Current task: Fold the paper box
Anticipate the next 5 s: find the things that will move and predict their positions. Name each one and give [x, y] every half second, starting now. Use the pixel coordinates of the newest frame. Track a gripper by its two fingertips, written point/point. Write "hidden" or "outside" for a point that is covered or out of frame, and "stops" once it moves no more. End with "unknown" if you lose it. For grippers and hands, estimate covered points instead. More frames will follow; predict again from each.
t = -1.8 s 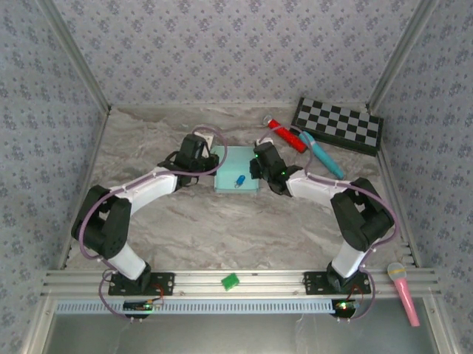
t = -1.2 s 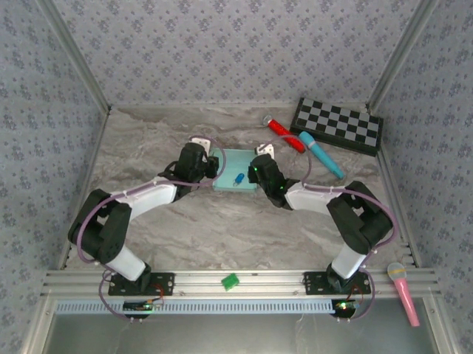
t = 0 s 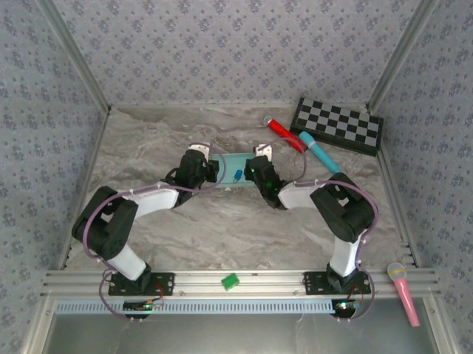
robot's left gripper: [212, 162]/[215, 162] [212, 164]/[216, 164] [212, 166]/[217, 166] [211, 170]/[215, 170] [210, 174]/[215, 174] [208, 174]/[215, 175] [204, 176]/[216, 177] [199, 178]/[213, 181] [180, 181]/[195, 182] [172, 158]/[186, 155] [197, 153]/[208, 152]
robot's right gripper: [251, 160]/[254, 160] [250, 161]/[254, 161] [250, 163]/[253, 163] [248, 167]/[252, 167] [248, 171]/[253, 171] [248, 172]/[256, 171] [249, 173]/[261, 173] [253, 178]/[266, 177] [271, 179]/[284, 180] [281, 160]/[293, 163] [260, 152]/[271, 153]

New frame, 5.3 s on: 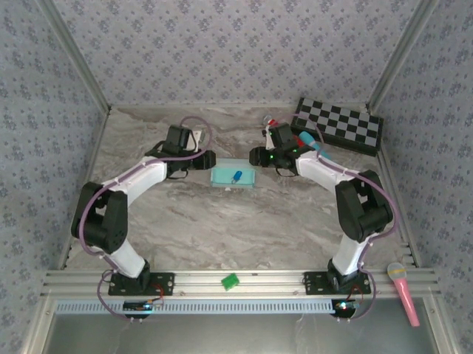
robot's left gripper: [203, 160]/[213, 160] [205, 167]/[215, 166] [209, 173]/[218, 173] [210, 178]/[217, 176] [213, 189]/[221, 187] [216, 196]/[228, 192] [196, 163]/[214, 162] [206, 168]/[221, 169] [213, 171]/[224, 171] stops
robot's right gripper: [253, 158]/[263, 158] [251, 164]/[262, 165] [250, 169]/[259, 169] [246, 165]/[252, 165] [238, 163]/[244, 162] [236, 163]/[244, 162] [258, 149]/[269, 150] [254, 177]/[265, 182] [243, 178]/[251, 184] [241, 178]/[246, 182] [239, 178]/[244, 182]

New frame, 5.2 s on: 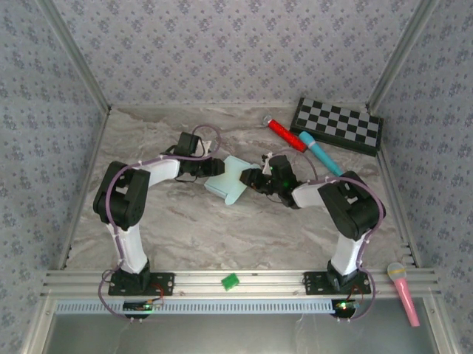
mint green paper box: [231, 179] [235, 177] [235, 176] [240, 176] stops
robot's left gripper: [217, 171]/[224, 170] [222, 171]/[229, 170] [223, 171]/[230, 169] [228, 171]/[235, 170] [218, 166]/[227, 165] [215, 163]/[226, 161] [224, 164]/[233, 163] [226, 165]/[234, 164] [227, 165]/[236, 164] [226, 161]/[239, 162] [224, 154]/[243, 158]
robot's right gripper: [239, 177]/[245, 180] [242, 174]/[248, 177] [241, 170]/[248, 172] [235, 162]/[244, 165] [232, 154]/[242, 156] [250, 156]/[260, 158] [246, 166]/[256, 169] [243, 169]/[252, 172] [243, 169]/[251, 172] [242, 165]/[251, 168] [259, 159]/[269, 163]

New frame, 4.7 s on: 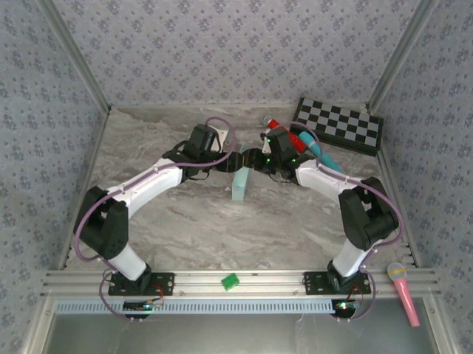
mint green paper box: [241, 172] [240, 173] [239, 174] [238, 176] [237, 178] stops
robot's left gripper: [224, 159]/[240, 161] [228, 157]/[248, 162] [233, 167]/[249, 174] [233, 167]/[243, 174] [234, 168]/[241, 177] [236, 173]/[236, 185] [237, 169]/[235, 184] [238, 155]/[239, 173] [204, 140]/[219, 152] [194, 172]/[207, 175] [201, 172]/[212, 174]
robot's right gripper: [242, 160]/[252, 163] [277, 164]/[288, 169] [297, 173]/[308, 179] [298, 173]/[309, 179] [299, 174]/[309, 180] [299, 175]/[310, 182] [299, 177]/[310, 183] [295, 175]/[306, 180] [275, 162]/[287, 161] [263, 169]/[272, 166] [261, 171]/[269, 168]

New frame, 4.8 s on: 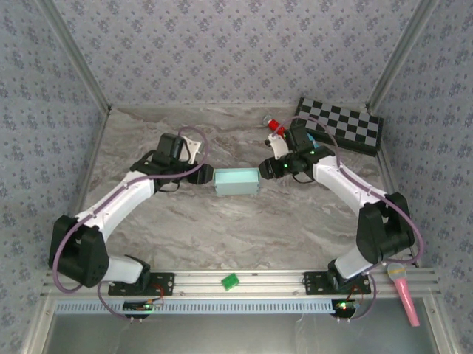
robot's left gripper: [199, 170]/[211, 173] [204, 175]/[214, 177] [207, 175]/[214, 177] [207, 175]/[214, 176] [210, 175]/[215, 176] [211, 176]/[216, 177] [209, 176]/[216, 177] [208, 178]/[215, 179] [210, 179]/[214, 179] [212, 179]/[217, 180] [213, 180]/[218, 181]
robot's right gripper: [261, 171]/[270, 168] [260, 172]/[268, 169] [260, 173]/[268, 170] [260, 173]/[267, 171] [259, 174]/[264, 172] [258, 173]/[263, 172] [259, 174]/[265, 172] [262, 176]/[267, 175] [261, 177]/[264, 176] stops

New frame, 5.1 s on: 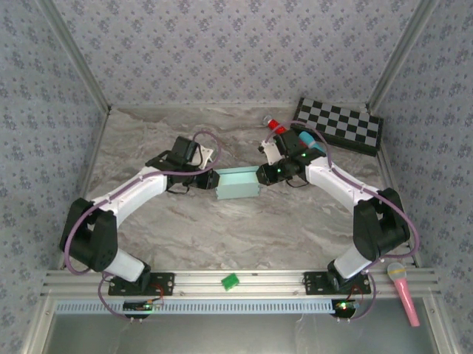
robot's left gripper: [213, 181]/[218, 182] [213, 181]/[217, 182] [212, 181]/[217, 182] [212, 182]/[216, 184] [212, 182]/[217, 183] [213, 183]/[217, 184] [212, 184]/[216, 185] [211, 182]/[217, 184] [209, 175]/[218, 178] [208, 168]/[219, 170] [209, 172]/[219, 174]
robot's right gripper: [258, 178]/[261, 177] [256, 175]/[259, 174] [256, 178]/[259, 177] [256, 178]/[259, 178] [255, 178]/[261, 176] [257, 173]/[262, 171] [258, 174]/[259, 174] [258, 176]/[261, 176] [258, 174]/[264, 173] [255, 161]/[263, 159] [252, 164]/[261, 162]

